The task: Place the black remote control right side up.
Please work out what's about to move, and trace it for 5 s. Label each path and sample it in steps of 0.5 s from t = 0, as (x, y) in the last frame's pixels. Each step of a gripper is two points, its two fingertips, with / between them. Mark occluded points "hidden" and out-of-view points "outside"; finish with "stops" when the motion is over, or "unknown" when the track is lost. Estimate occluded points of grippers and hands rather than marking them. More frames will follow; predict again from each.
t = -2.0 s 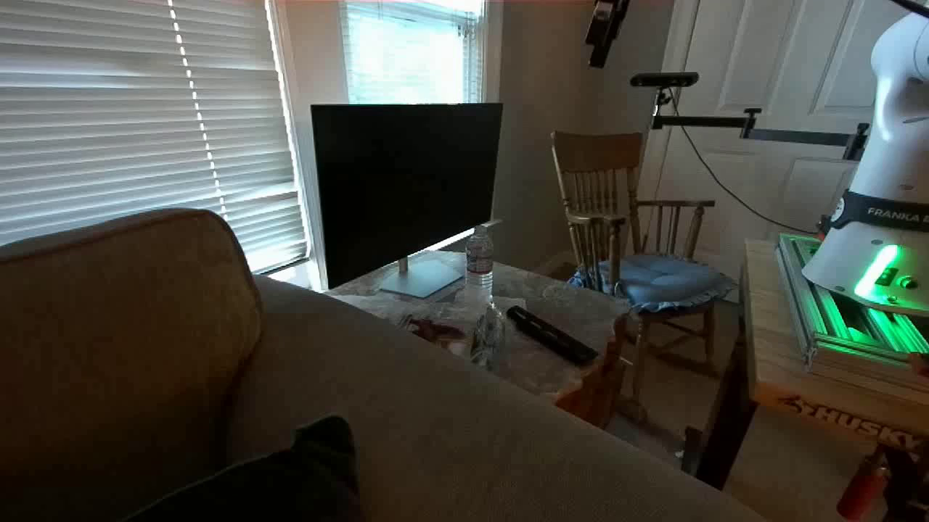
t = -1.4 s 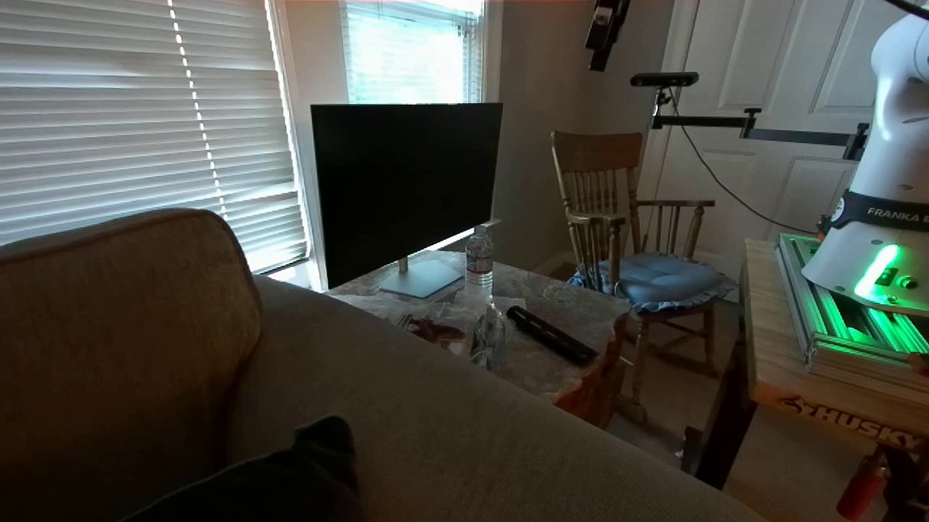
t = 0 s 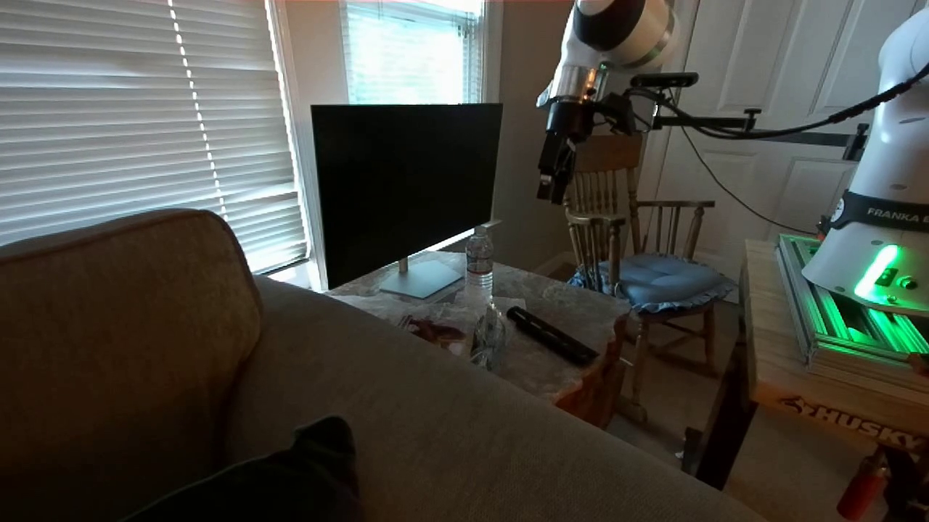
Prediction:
gripper: (556, 203)/(544, 199) (563, 238)/(549, 239) (562, 244)/(547, 244) (565, 267)/(548, 267) (554, 287)/(537, 285) (543, 299)/(525, 295) (542, 299)/(524, 294) (542, 303)/(525, 296) (545, 309)/(529, 303) (548, 319)/(534, 314) (549, 324)/(536, 317)

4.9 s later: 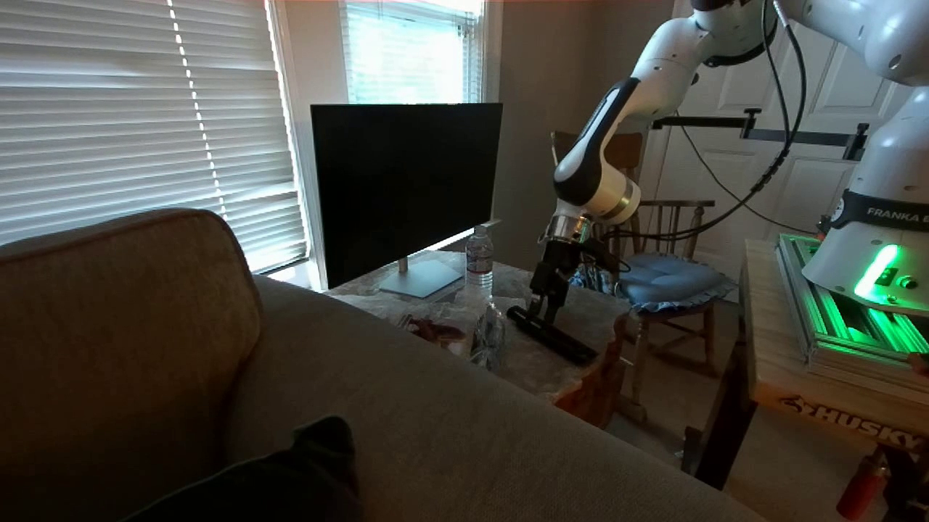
black remote control: (552, 335) (550, 336) (548, 337) (540, 340) (535, 343) (533, 345) stops
gripper: (549, 323)/(535, 316) (550, 328)/(537, 320) (546, 331)/(534, 321) (540, 328)/(530, 315) (545, 333)/(538, 320) (545, 336)/(544, 324) (543, 334)/(545, 324) (545, 327)/(543, 318) (544, 329)/(542, 321) (541, 335)/(540, 328) (536, 341)/(536, 336)

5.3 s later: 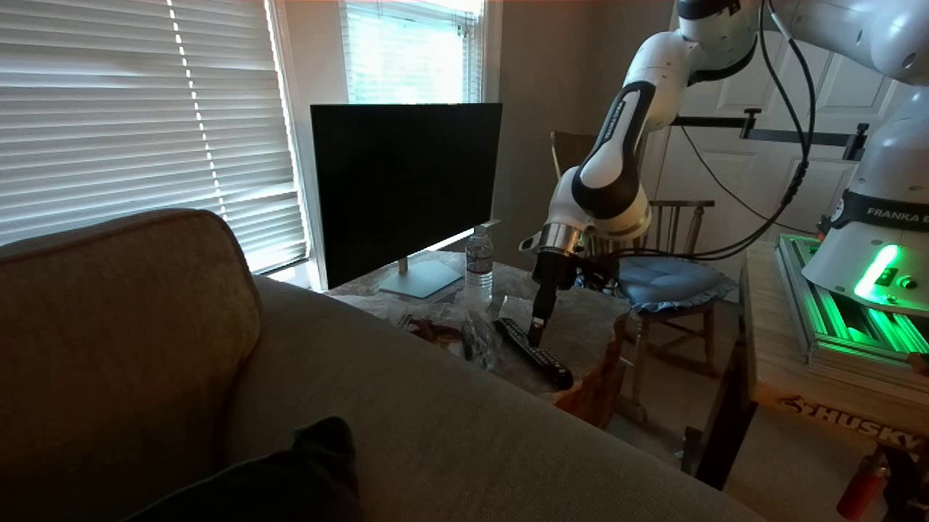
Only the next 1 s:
gripper: (534, 346)/(534, 342) (534, 332)/(529, 330) (554, 307)/(535, 304)

